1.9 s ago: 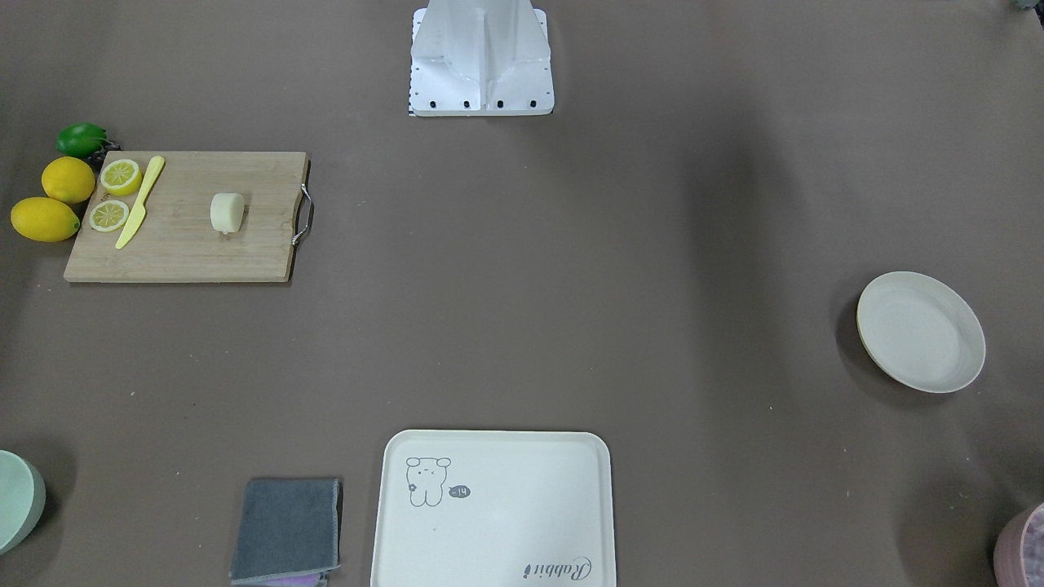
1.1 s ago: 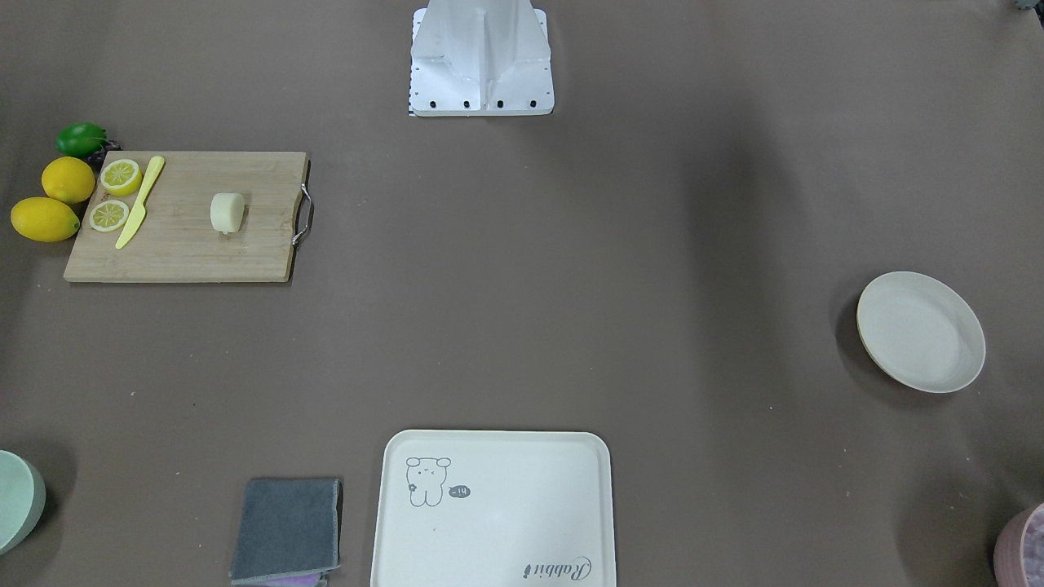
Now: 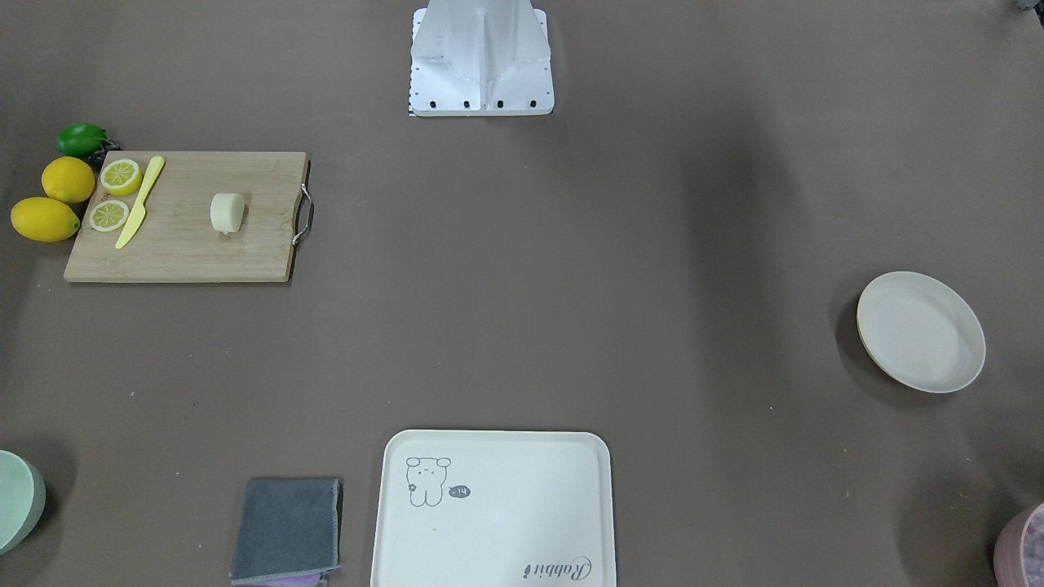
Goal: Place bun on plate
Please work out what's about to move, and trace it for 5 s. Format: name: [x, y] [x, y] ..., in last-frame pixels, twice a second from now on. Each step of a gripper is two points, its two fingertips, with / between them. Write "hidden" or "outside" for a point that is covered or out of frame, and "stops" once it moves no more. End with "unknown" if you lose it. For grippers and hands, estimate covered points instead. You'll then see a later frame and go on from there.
round cream plate: [922, 333] [922, 333] [922, 333] [922, 333] [922, 333] [922, 333] [922, 333] [921, 332] [916, 325] [907, 329] [893, 345]
robot's left gripper: outside outside outside outside outside/[1027, 351] outside/[1015, 350] outside/[1017, 348] outside/[1021, 350] [1036, 352]/[1024, 351] [1020, 358]/[1017, 357] [1001, 375]/[998, 375]

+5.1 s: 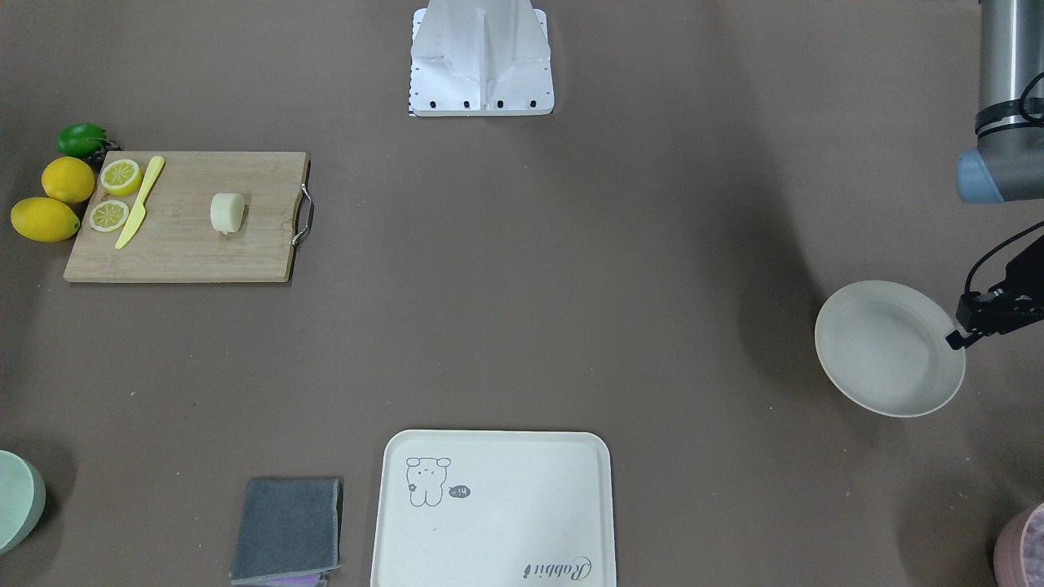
round cream plate: [891, 349] [745, 323] [599, 296] [522, 279] [509, 271] [496, 263] stops
robot's left gripper: [982, 378]/[979, 378] [794, 369]/[792, 369] [657, 311]/[654, 311] [570, 265]/[568, 265] [565, 261]/[562, 261] [582, 253]/[538, 253] [618, 267]/[560, 265] [657, 290]/[592, 280] [678, 302]/[612, 293] [686, 306]/[619, 298] [688, 307]/[621, 299]
robot's right gripper: outside outside outside outside outside outside [83, 227]/[15, 229] [193, 244]/[132, 242] [235, 233]/[180, 230] [248, 222]/[195, 219] [250, 217]/[197, 214]

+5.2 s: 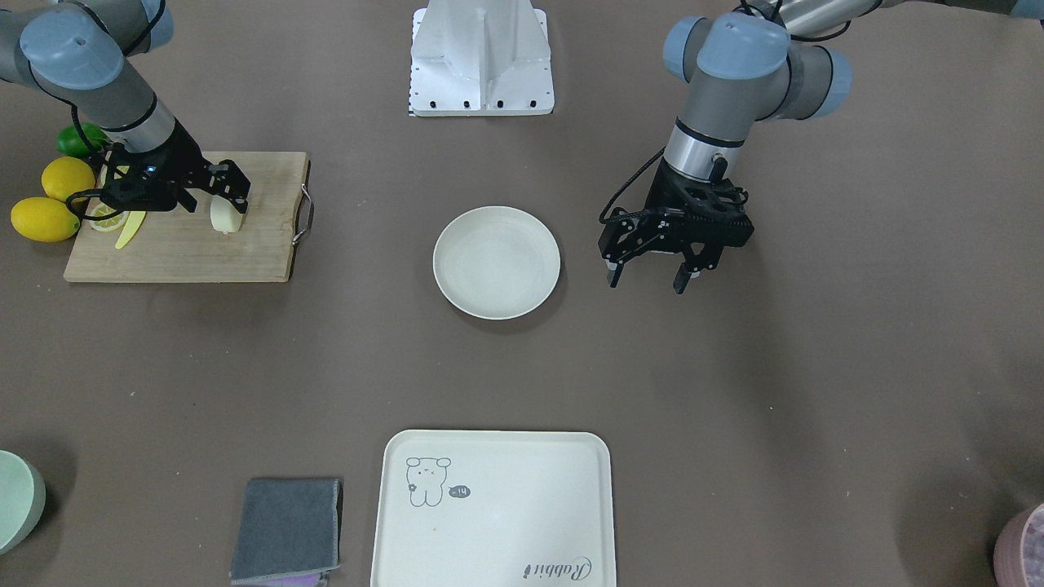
small white bun: [227, 212] [227, 211] [254, 214] [334, 224] [403, 235] [452, 245] [490, 251] [506, 249] [520, 246] stops
robot's left gripper: [690, 307]/[622, 299] [691, 307]/[623, 299] [691, 307]/[624, 299] [717, 314]/[649, 306] [825, 332]/[752, 321] [962, 333]/[883, 323] [994, 336]/[915, 327] [1004, 336]/[925, 328] [1008, 332]/[929, 324] outside/[989, 308] outside
robot's right gripper: [247, 213]/[196, 211] [235, 213]/[218, 212] [225, 209]/[220, 209] [306, 220]/[301, 220] [410, 238]/[405, 238] [480, 260]/[475, 260] [499, 258]/[494, 258] [513, 253]/[488, 255] [522, 252]/[462, 255] [394, 259]/[327, 257] [161, 261]/[88, 264]

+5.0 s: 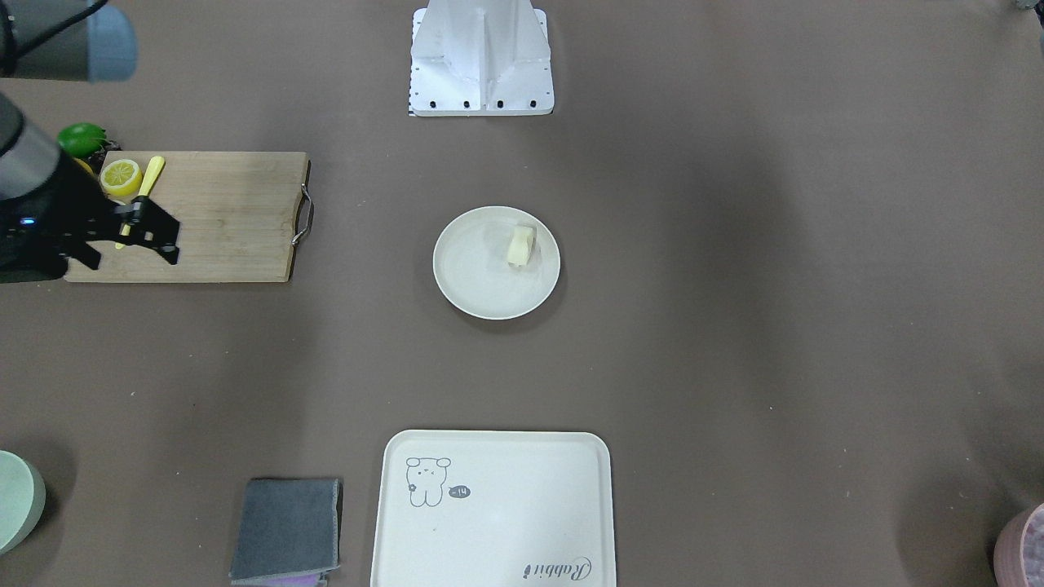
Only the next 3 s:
robot's right gripper: [179, 261]/[106, 264] outside outside outside stops

